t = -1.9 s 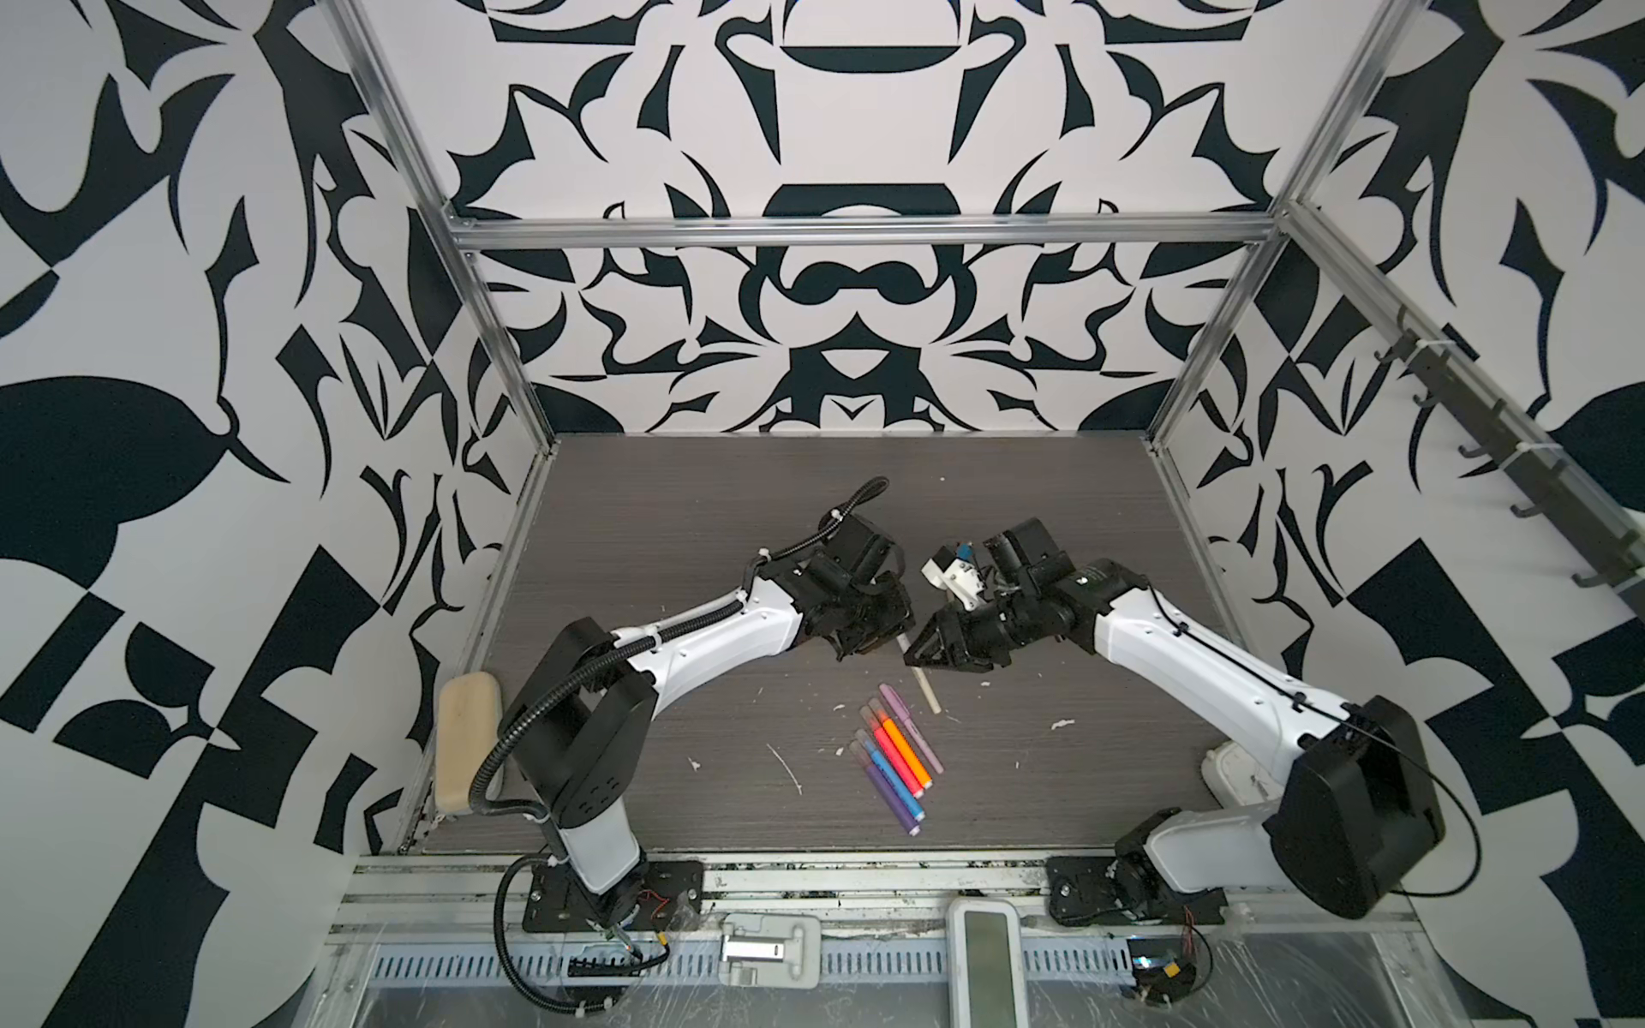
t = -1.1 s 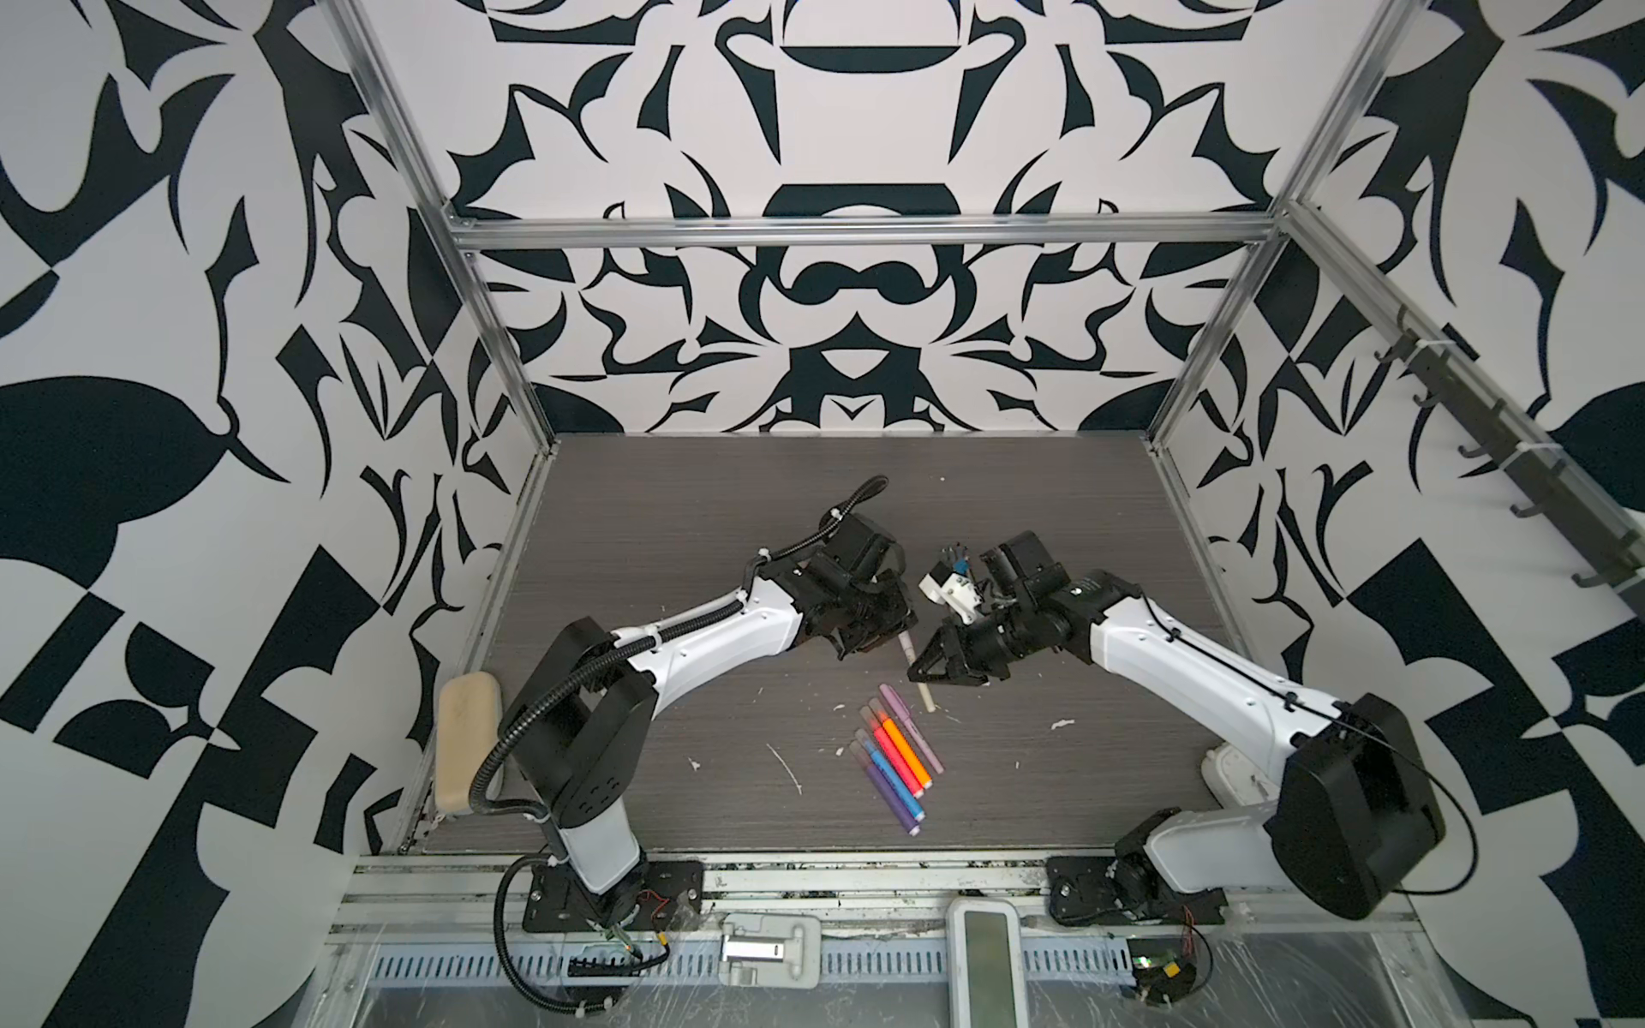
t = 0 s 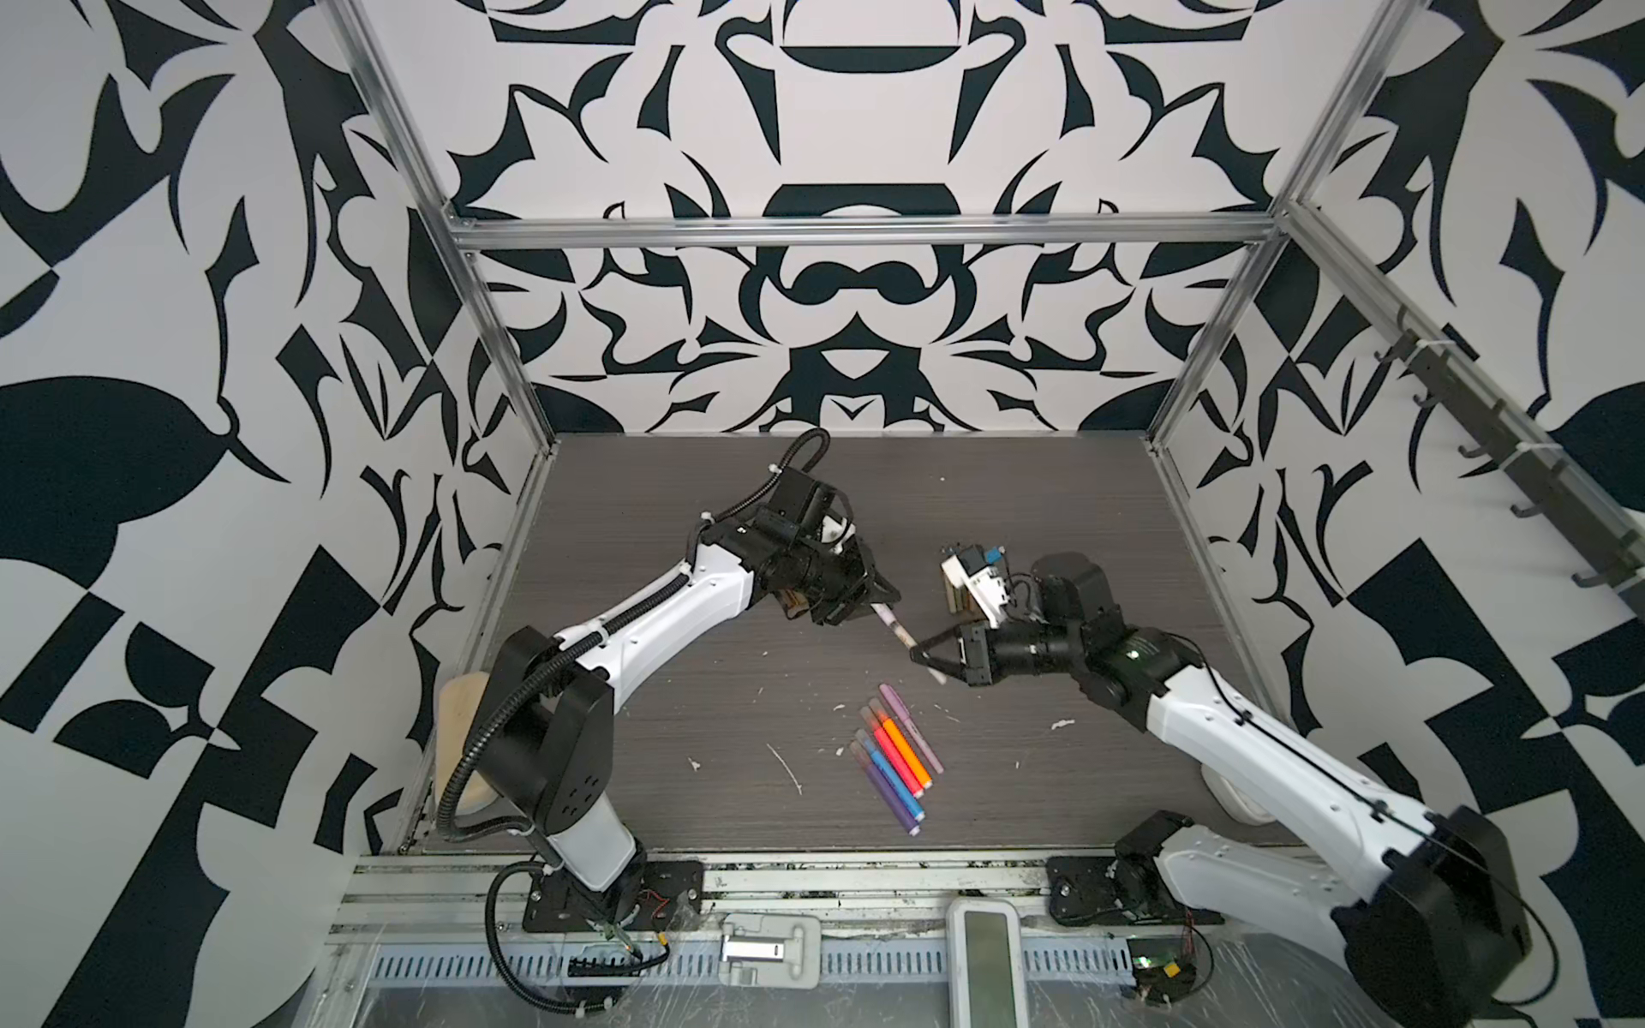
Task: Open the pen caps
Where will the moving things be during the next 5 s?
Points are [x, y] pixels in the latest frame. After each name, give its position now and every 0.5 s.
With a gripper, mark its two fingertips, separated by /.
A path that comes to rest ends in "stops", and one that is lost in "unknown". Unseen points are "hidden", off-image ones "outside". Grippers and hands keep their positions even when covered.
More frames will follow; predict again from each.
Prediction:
beige pen: [920, 653] [951, 735] [961, 741] [972, 745] stops
pale beige pen cap: [884, 614] [824, 556] [786, 576] [755, 607] [763, 606] stops
robot's left gripper: [888, 598]/[893, 594] [824, 542]/[829, 538] [782, 564]/[787, 560] [758, 605]/[764, 600] [758, 604]/[768, 596] stops
robot's right gripper: [913, 655]/[915, 654] [948, 745]/[952, 746] [956, 745]/[960, 746] [970, 749]/[974, 749] stops

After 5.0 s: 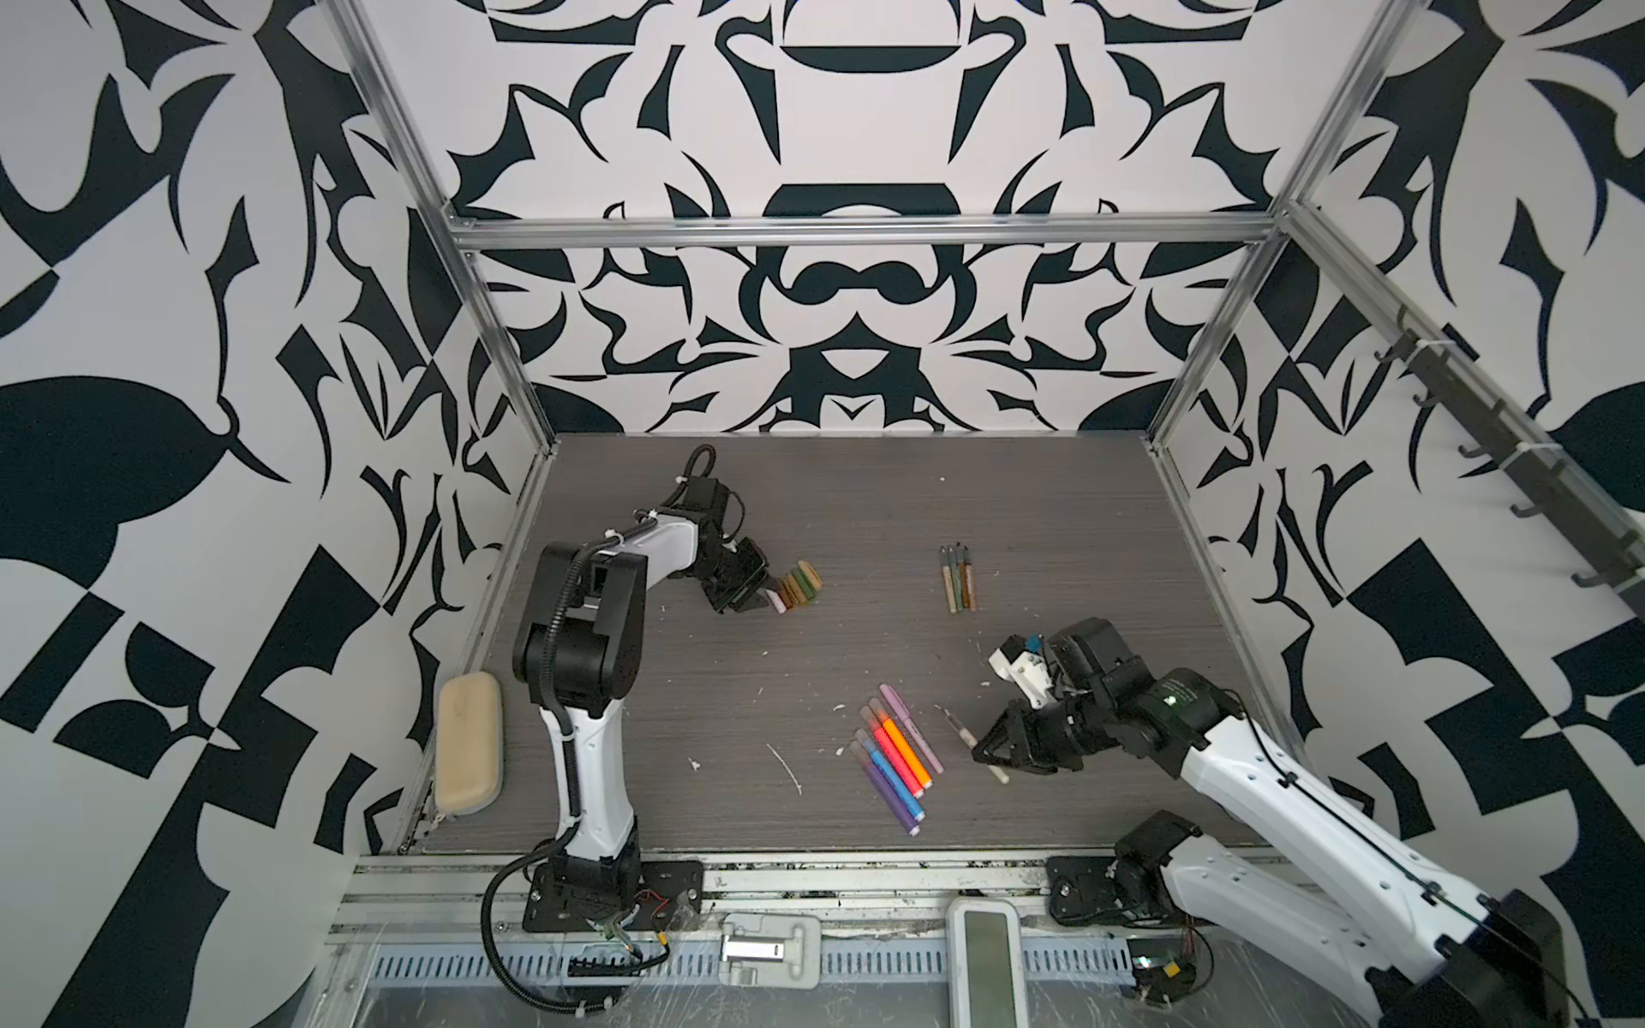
beige pen: [979, 748] [979, 748] [987, 713] [1018, 632] [1011, 586] [1000, 574] stops
robot's left gripper: [767, 601]/[779, 589] [764, 600]/[776, 587] [749, 606]/[761, 591] [738, 584]/[748, 568] [744, 620]/[751, 601] [753, 560]/[760, 542] stops
robot's right gripper: [975, 755]/[979, 756] [975, 756]/[979, 756] [976, 743]/[981, 744] [1012, 639]/[1017, 641] [1020, 582]/[1024, 584] [988, 575]/[991, 577] [987, 588]/[990, 590] [979, 585]/[989, 592] [970, 569]/[993, 585] [969, 565]/[998, 584] [955, 565]/[993, 580]

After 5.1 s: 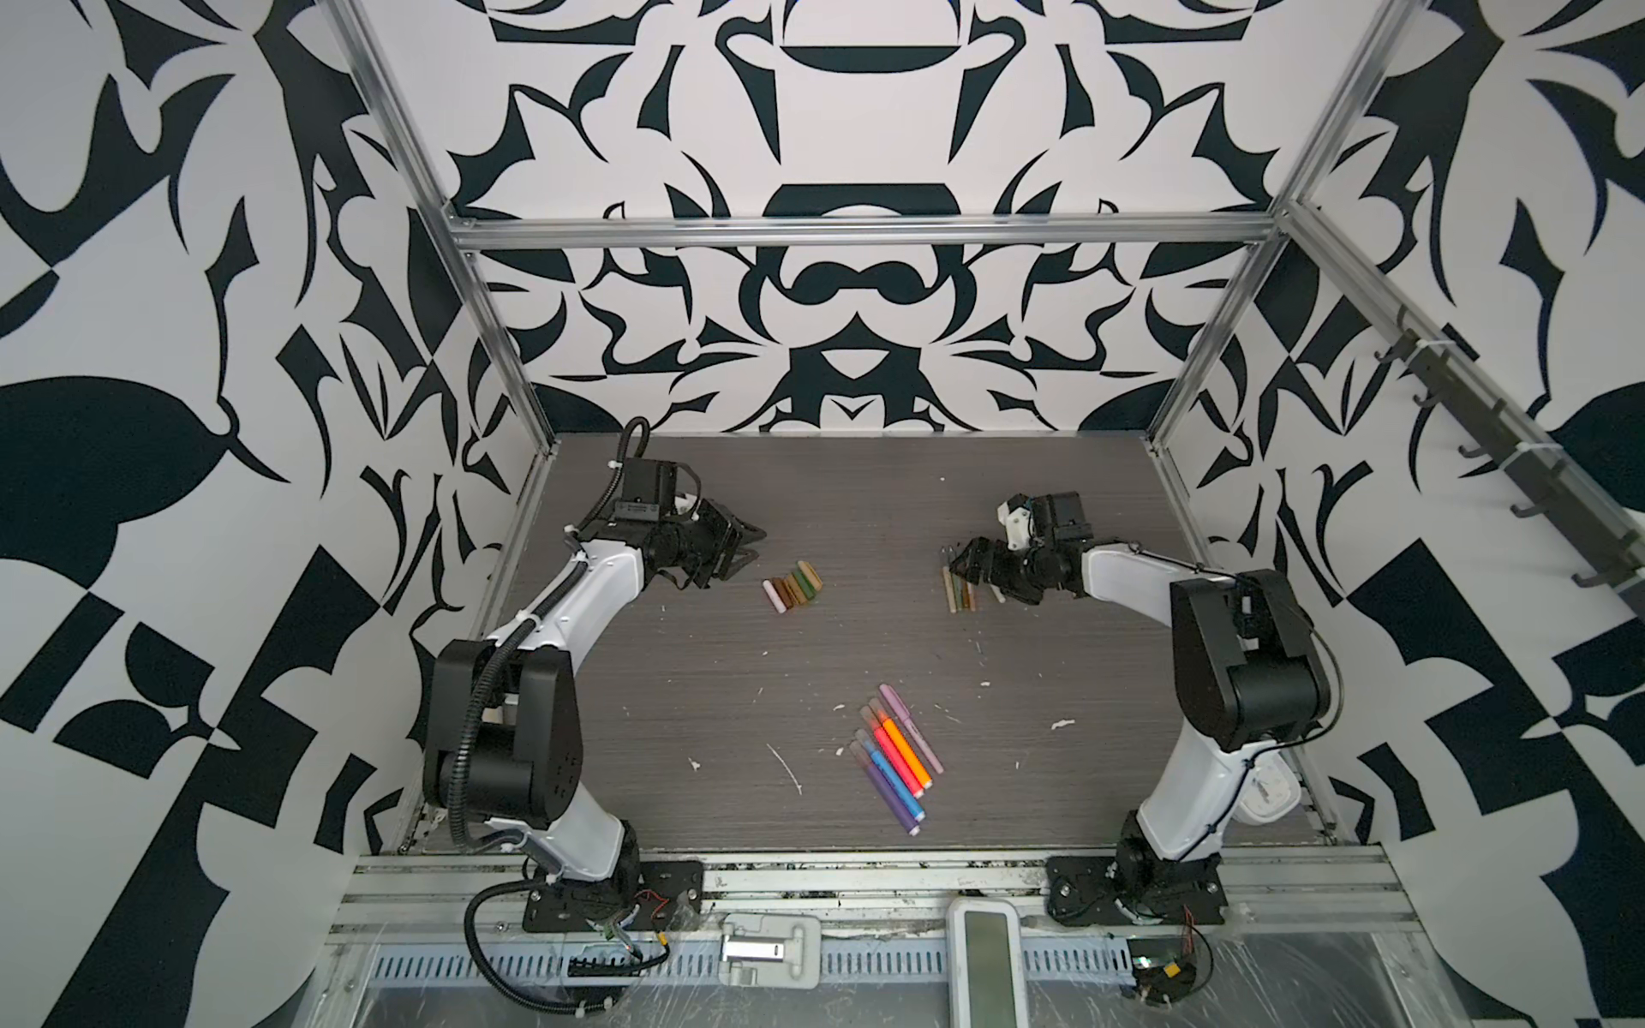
pink pen: [912, 732] [912, 732] [912, 732] [913, 732] [916, 730] [918, 729] [923, 723] [924, 689] [905, 651] [892, 645] [891, 633]
pink pen cap: [892, 699] [892, 699] [892, 699] [893, 699] [896, 697] [900, 695] [905, 689] [906, 654] [887, 615] [874, 609] [873, 600]
robot's left gripper: [757, 552]/[765, 534] [758, 551]/[765, 534] [757, 556]/[765, 538] [757, 558]/[765, 540] [758, 559]/[765, 541] [766, 564]/[774, 546] [767, 564]/[775, 546] [786, 571]/[795, 553] [841, 589]/[853, 572] [859, 598]/[872, 582] [875, 601]/[885, 589]
robot's right gripper: [954, 567]/[993, 582] [956, 570]/[996, 587] [964, 570]/[992, 582] [974, 570]/[992, 578] [923, 662]/[941, 658] [920, 752]/[936, 744] [929, 747]/[935, 744] [935, 696]/[940, 694] [902, 666]/[907, 664] [892, 662]/[897, 661] [894, 649]/[898, 648]

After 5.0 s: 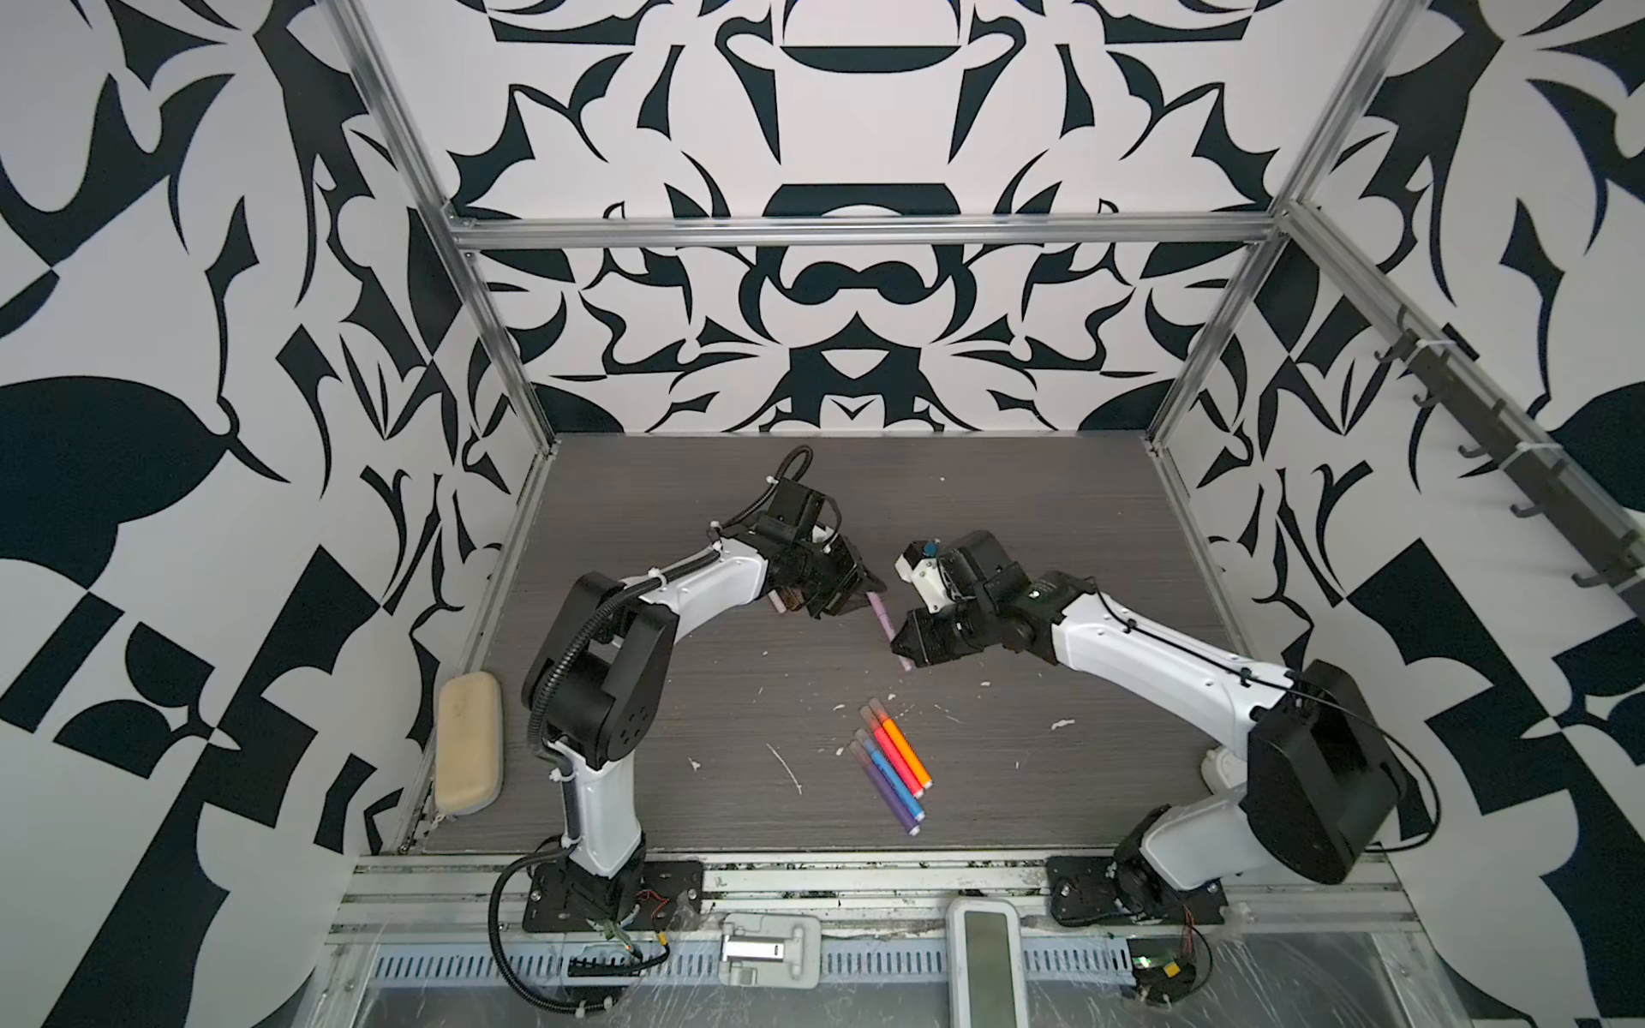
pink pen: [892, 632] [905, 617] [910, 609] [905, 614] [899, 608] [897, 613] [908, 668] stops
pink pen cap: [874, 599] [884, 586] [892, 578] [887, 581] [883, 574] [855, 551] [745, 479] [733, 571] [737, 614] [758, 610] [761, 609]
robot's left gripper: [877, 599]/[885, 589] [893, 582]/[897, 577] [897, 569]/[901, 564] [893, 572]/[898, 568] [887, 564]/[892, 559] [878, 553]/[882, 548] [753, 474]/[755, 468] [737, 568]/[741, 563] [742, 613]/[747, 609] [751, 609]/[761, 601] [753, 605]/[764, 596]
robot's right gripper: [894, 646]/[899, 646] [892, 618]/[924, 617] [915, 553]/[944, 567] [899, 591]/[912, 604] [888, 608]/[900, 619] [882, 609]/[884, 610] [899, 680]/[902, 682] stops

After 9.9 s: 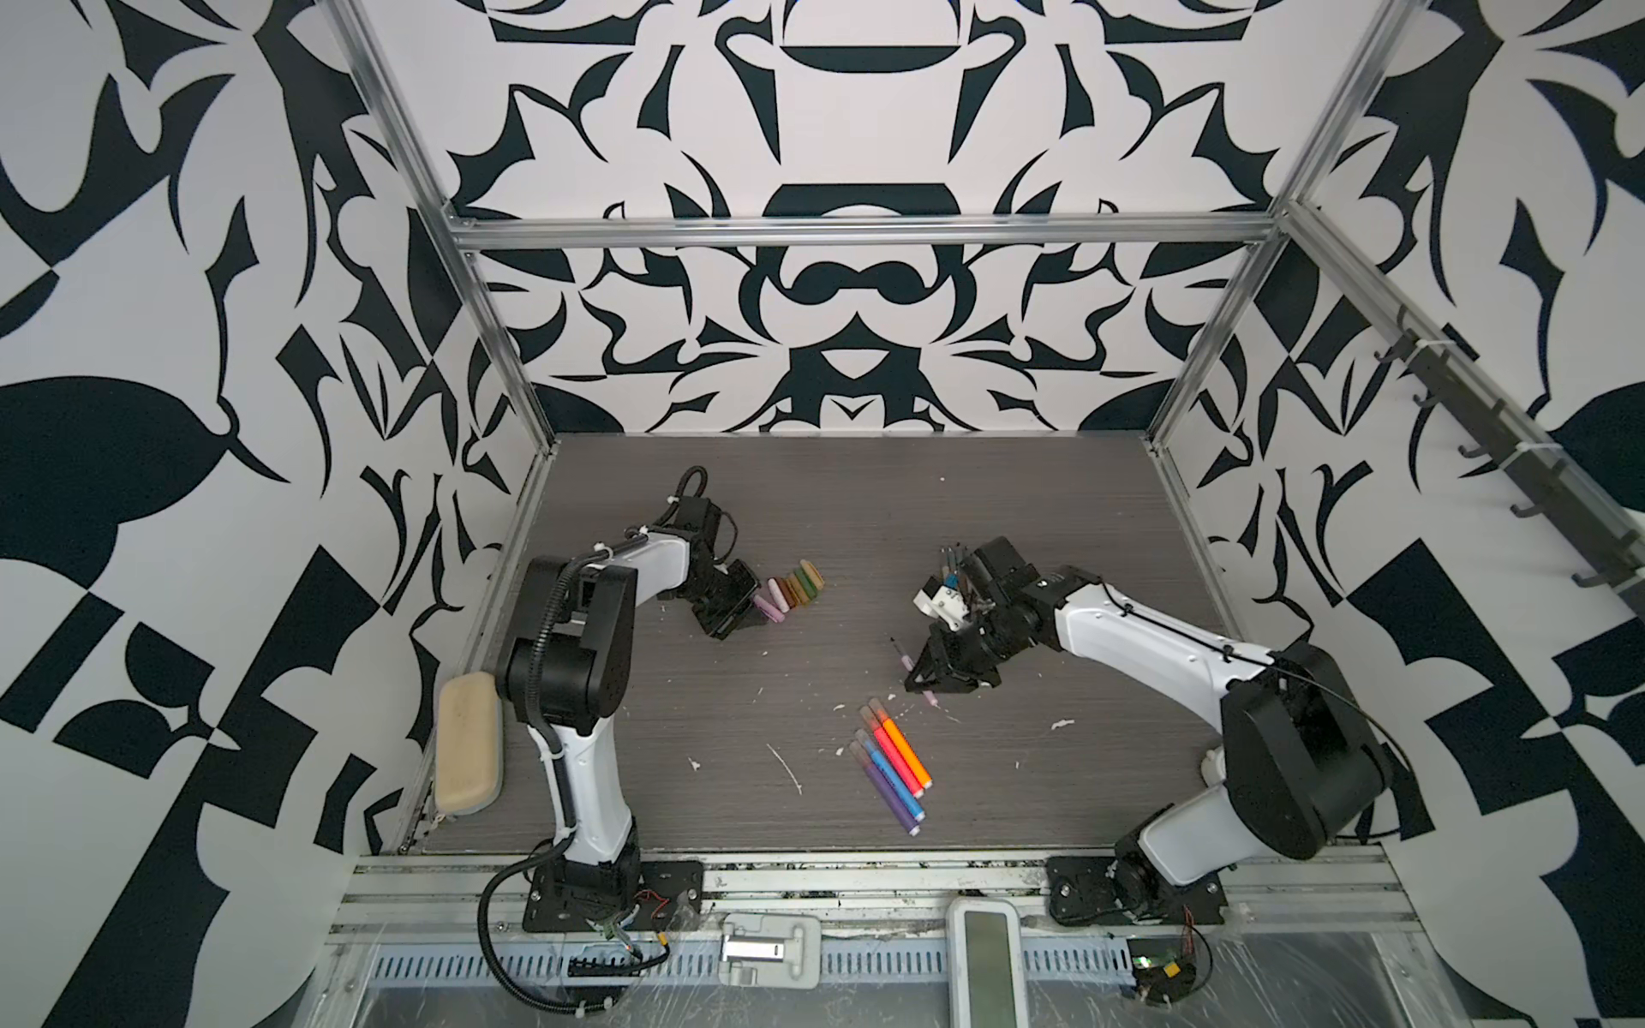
pink pen: [912, 673] [925, 659] [965, 626] [1020, 583] [1012, 577] [990, 578] stops
robot's left gripper: [764, 620]/[764, 620] [766, 616]/[766, 616] [766, 612]/[766, 612] [754, 624]/[754, 624] [737, 612]/[737, 612] [730, 618]/[730, 618] [730, 631]/[730, 631] [702, 597]/[727, 566] [690, 585]/[718, 539] [694, 608]/[721, 562] [689, 617]/[714, 570]
robot's right gripper: [908, 687]/[911, 688] [910, 678]/[914, 679] [949, 637]/[953, 638] [1010, 595]/[1013, 598] [1003, 591]/[1007, 593] [994, 583]/[1007, 591] [992, 580]/[1003, 588] [920, 657]/[933, 654] [922, 739]/[938, 732] [915, 755]/[930, 747] [923, 769]/[934, 763]

